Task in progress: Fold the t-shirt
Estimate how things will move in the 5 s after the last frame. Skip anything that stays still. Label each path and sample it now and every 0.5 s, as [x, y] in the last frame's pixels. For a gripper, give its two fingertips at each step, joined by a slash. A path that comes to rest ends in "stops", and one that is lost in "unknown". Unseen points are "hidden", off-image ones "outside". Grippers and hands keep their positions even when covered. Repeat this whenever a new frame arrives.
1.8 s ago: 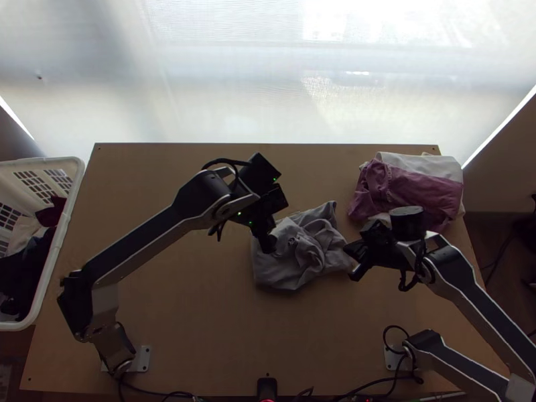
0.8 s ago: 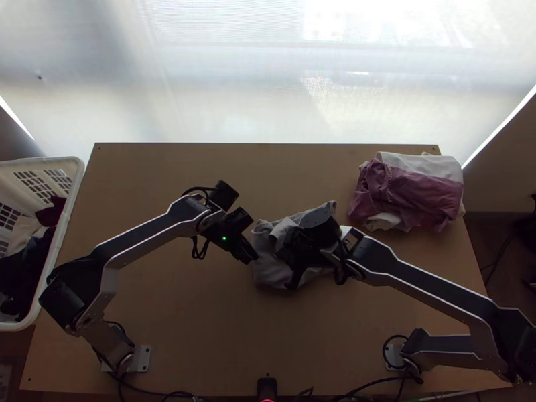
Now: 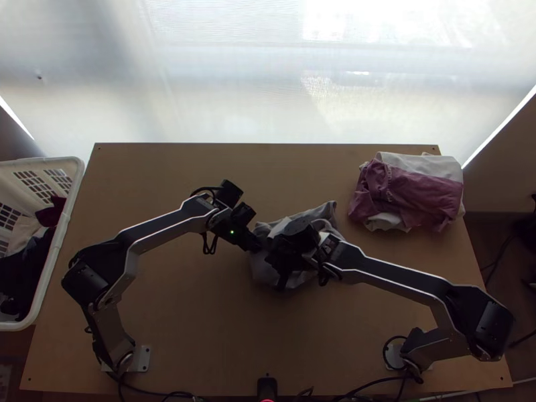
robot's left gripper: [260, 252]/[260, 252] [256, 256]/[256, 256] [255, 258]/[255, 258] [254, 257]/[254, 257] [254, 255]/[254, 255] [254, 255]/[254, 255] [251, 254]/[251, 254] stops
robot's right gripper: [263, 260]/[263, 260] [262, 252]/[262, 252] [271, 240]/[271, 240] [308, 223]/[308, 223] [341, 231]/[341, 231] [305, 249]/[305, 249] [274, 260]/[274, 260] [279, 250]/[279, 250] [312, 229]/[312, 229] [347, 241]/[347, 241] [351, 252]/[351, 252]

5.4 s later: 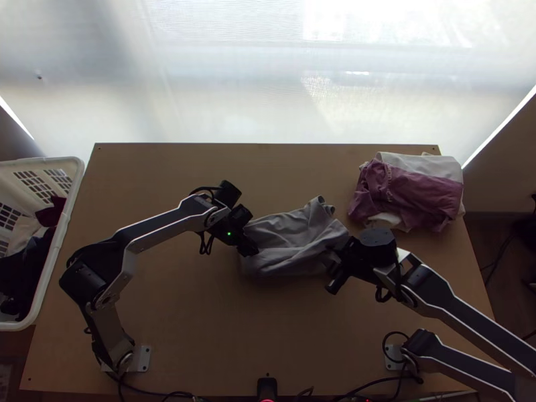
gray t-shirt: [295, 242] [283, 239] [281, 239] [281, 239] [281, 239] [281, 239] [281, 239] [281, 239] [281, 238] [283, 236] [284, 223]
robot's left gripper: [242, 248]/[252, 255] [236, 232]/[253, 246] [217, 222]/[235, 233] [193, 215]/[212, 225] [179, 214]/[198, 224] [170, 215]/[189, 224] [163, 216]/[182, 226] [162, 216]/[180, 225] [158, 215]/[177, 224] [152, 214]/[172, 223] [148, 214]/[168, 222]
robot's right gripper: [317, 258]/[325, 247] [291, 273]/[304, 247] [269, 273]/[283, 243] [241, 277]/[255, 247] [230, 287]/[240, 257] [230, 284]/[235, 254] [240, 278]/[243, 250] [248, 272]/[252, 245] [254, 259]/[258, 234] [256, 245]/[256, 240] [255, 220]/[256, 217]

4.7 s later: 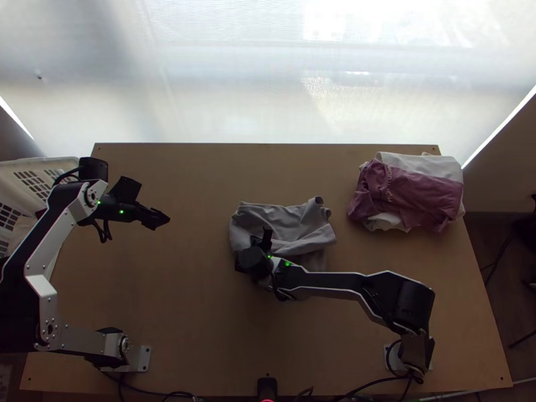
gray t-shirt: [283, 234] [284, 218] [285, 190] [297, 165] [315, 151] [330, 146] [346, 146] [362, 149] [380, 153] [396, 160] [410, 167]
robot's left gripper: [150, 214]/[170, 223] [147, 213]/[167, 221] [141, 214]/[163, 221] [138, 220]/[159, 226] [131, 224]/[154, 228] [130, 226]/[153, 230] [131, 225]/[154, 229] [132, 226]/[155, 230] [134, 226]/[157, 231] [138, 227]/[161, 232] [141, 228]/[164, 233]
robot's right gripper: [255, 240]/[255, 237] [257, 204]/[258, 201] [265, 158]/[267, 156] [286, 130]/[289, 128] [311, 116]/[313, 114] [330, 110]/[333, 109] [350, 113]/[353, 112] [374, 112]/[378, 111] [400, 116]/[404, 115] [428, 125]/[432, 125] [451, 143]/[454, 143]

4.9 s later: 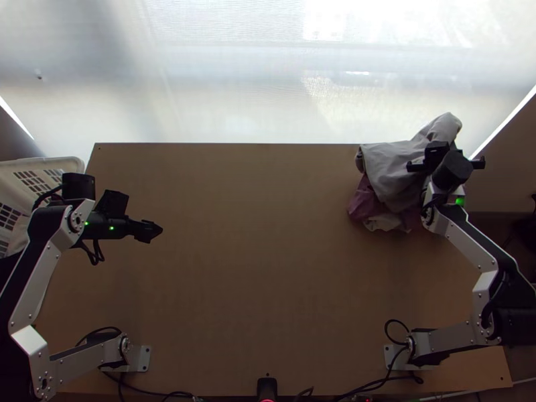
gray t-shirt: [408, 165] [418, 174] [424, 180] [427, 182] [429, 184] [425, 188] [420, 191] [421, 191] [425, 190] [422, 191] [419, 193]
robot's left gripper: [140, 227]/[163, 233] [144, 228]/[167, 234] [144, 228]/[167, 234] [144, 228]/[167, 234] [143, 227]/[166, 233] [141, 228]/[165, 235] [139, 231]/[162, 239] [135, 233]/[159, 240] [131, 235]/[155, 242] stops
robot's right gripper: [447, 139]/[451, 139] [460, 159]/[463, 159] [454, 171]/[471, 170] [451, 179]/[485, 178] [461, 178]/[497, 177] [469, 174]/[507, 174] [425, 190]/[458, 182] [412, 199]/[440, 187] [429, 180]/[460, 168] [429, 183]/[462, 172] [423, 184]/[457, 173]

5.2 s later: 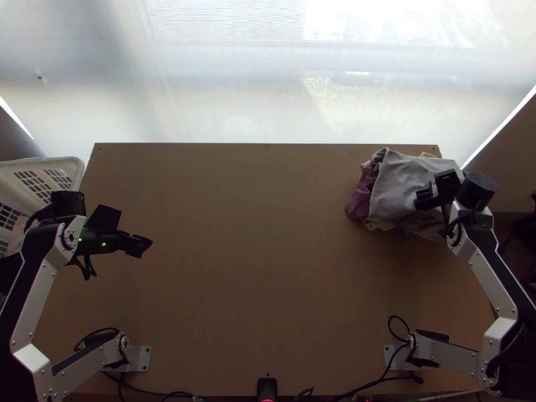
robot's left gripper: [129, 237]/[153, 245] [128, 235]/[152, 243] [130, 234]/[153, 242] [133, 238]/[157, 247] [134, 241]/[158, 249] [139, 241]/[163, 249] [130, 227]/[159, 237] [140, 234]/[168, 247] [142, 241]/[169, 255] [136, 246]/[164, 260] [140, 248]/[168, 263]
robot's right gripper: [427, 180]/[462, 169] [437, 165]/[475, 152] [451, 149]/[493, 137] [430, 172]/[462, 158] [429, 174]/[459, 161] [438, 175]/[475, 163] [431, 211]/[473, 207] [402, 233]/[438, 230] [372, 246]/[402, 235] [358, 260]/[384, 244] [364, 249]/[394, 236]

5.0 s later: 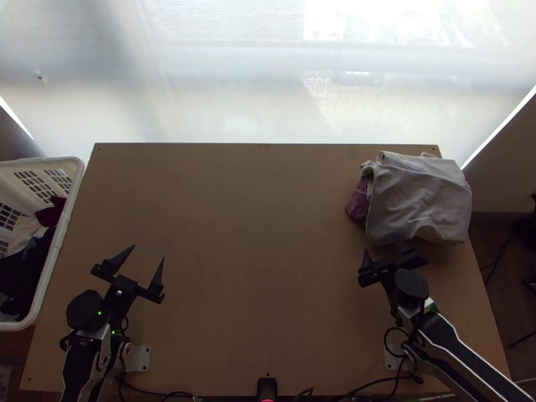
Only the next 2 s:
robot's right gripper: [364, 249]/[394, 236] [398, 238]/[438, 234] [401, 245]/[440, 240] stops

